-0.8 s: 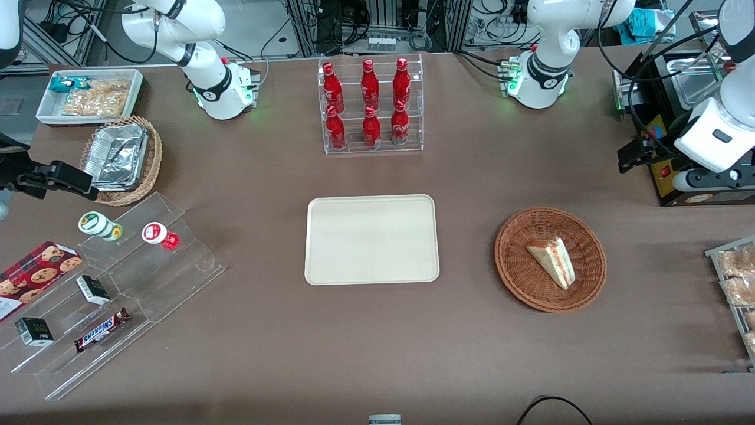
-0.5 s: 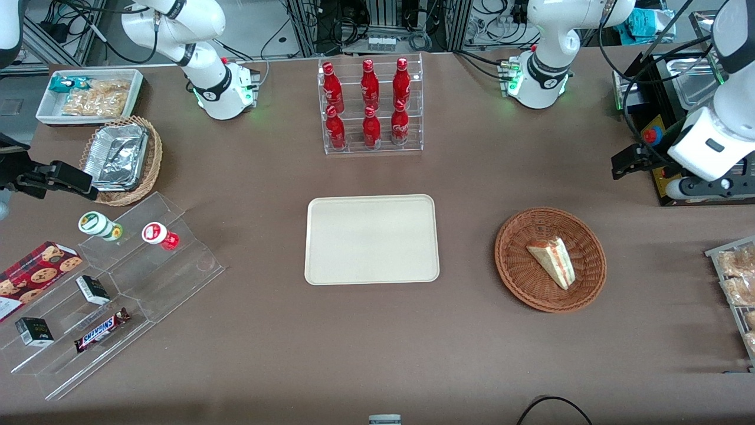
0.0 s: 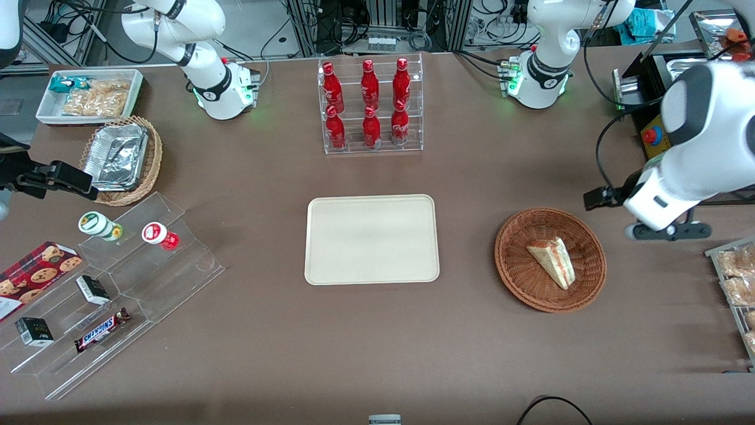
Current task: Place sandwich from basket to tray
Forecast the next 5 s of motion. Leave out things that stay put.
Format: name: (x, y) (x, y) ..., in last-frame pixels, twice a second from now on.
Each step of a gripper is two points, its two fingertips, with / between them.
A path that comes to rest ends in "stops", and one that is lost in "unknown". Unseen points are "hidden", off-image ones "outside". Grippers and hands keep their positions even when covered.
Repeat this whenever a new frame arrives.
triangular sandwich: (552, 261) (552, 261) (552, 261) (552, 261) (547, 259) (530, 256) (463, 253) (406, 249) (385, 245) (374, 244) (374, 244)
gripper: (589, 206)/(631, 204) (561, 239)/(594, 230) (553, 256)/(573, 233) (548, 261)/(565, 237) (549, 256)/(556, 246) (529, 247)/(534, 244) (468, 244)/(473, 244) (400, 231)/(405, 230) (372, 230)/(377, 229) (369, 232)/(379, 231) (367, 233)/(400, 227)

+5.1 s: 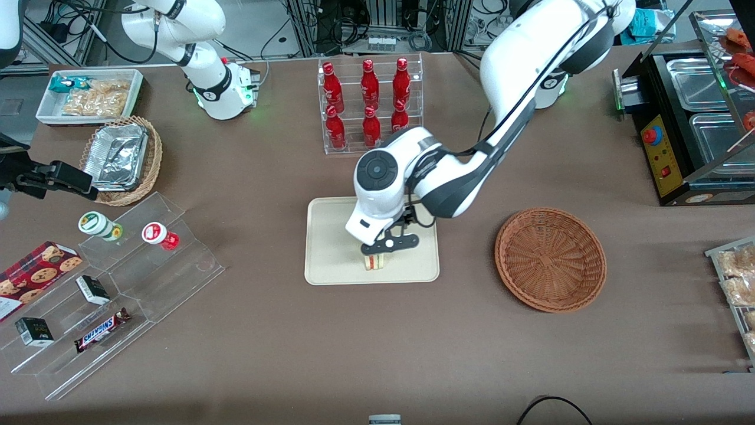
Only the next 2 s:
gripper: (370, 232)/(404, 226) (437, 233)/(472, 221) (486, 227)/(524, 215) (546, 194)/(588, 188) (623, 174)/(672, 171)

